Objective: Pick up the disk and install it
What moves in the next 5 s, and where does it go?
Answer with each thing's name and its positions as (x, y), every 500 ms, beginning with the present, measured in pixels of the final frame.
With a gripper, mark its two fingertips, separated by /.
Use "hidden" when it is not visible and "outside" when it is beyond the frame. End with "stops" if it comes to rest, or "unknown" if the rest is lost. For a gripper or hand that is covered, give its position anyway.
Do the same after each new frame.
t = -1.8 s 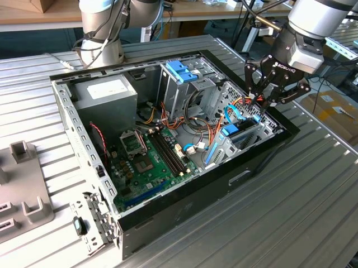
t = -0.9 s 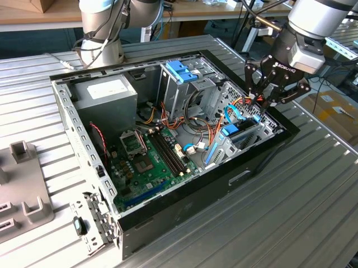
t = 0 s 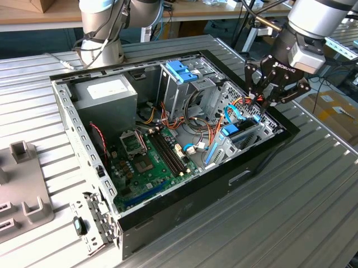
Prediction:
gripper: (252, 105)/(263, 109) (252, 105)/(263, 108) (252, 103)/(263, 107) (254, 102)/(265, 106) (259, 101)/(269, 104) (263, 99)/(273, 103) (266, 98)/(276, 101) (266, 98)/(276, 101) (266, 98)/(276, 101) (266, 97)/(277, 101) (268, 95)/(278, 99)

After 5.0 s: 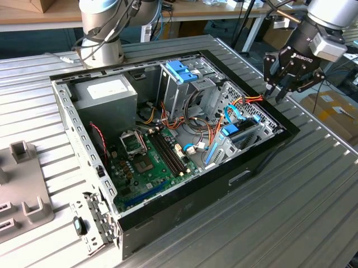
gripper: (268, 95)/(278, 99) (267, 96)/(277, 98) (264, 96)/(274, 98) (260, 94)/(270, 97) stops

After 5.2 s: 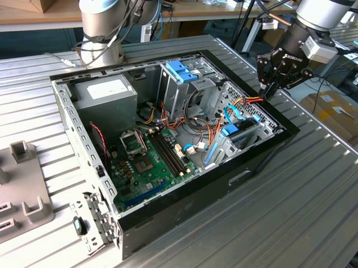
black SATA power connector: (263, 99) (264, 99) (264, 99) (265, 98) (265, 97) (266, 96) (267, 94) (264, 95) (261, 96) (257, 97) (255, 98)
gripper: (262, 94)/(269, 96) (262, 94)/(268, 96) (264, 95)/(267, 95) (264, 95)/(267, 95) (266, 93)/(268, 93) (267, 90)/(270, 90) (267, 89)/(270, 90) (261, 91)/(264, 92) (256, 93)/(259, 94) stops

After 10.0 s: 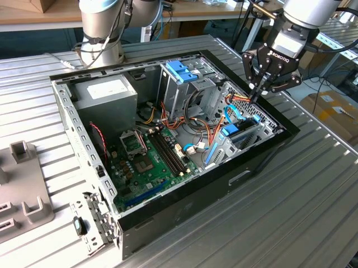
gripper: (253, 97)/(255, 98) (253, 97)/(255, 98) (253, 97)/(255, 98) (253, 97)/(255, 98) (253, 97)/(255, 99) (253, 98)/(255, 99) (253, 98)/(255, 100) (253, 99)/(255, 100) (253, 99)/(255, 100) (255, 101)/(257, 103) (253, 104)/(255, 105)

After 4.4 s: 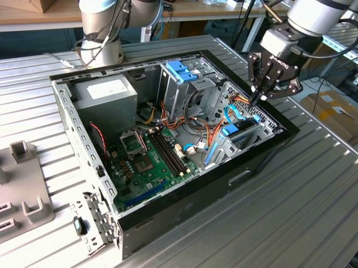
black SATA power connector: (249, 104) (249, 107) (248, 110) (247, 112) (247, 114) (247, 116) stops
gripper: (254, 100)/(256, 102) (254, 103)/(256, 105) (252, 107)/(254, 108) (251, 108)/(253, 110) (252, 110)/(254, 112) (252, 111)/(254, 113) stops

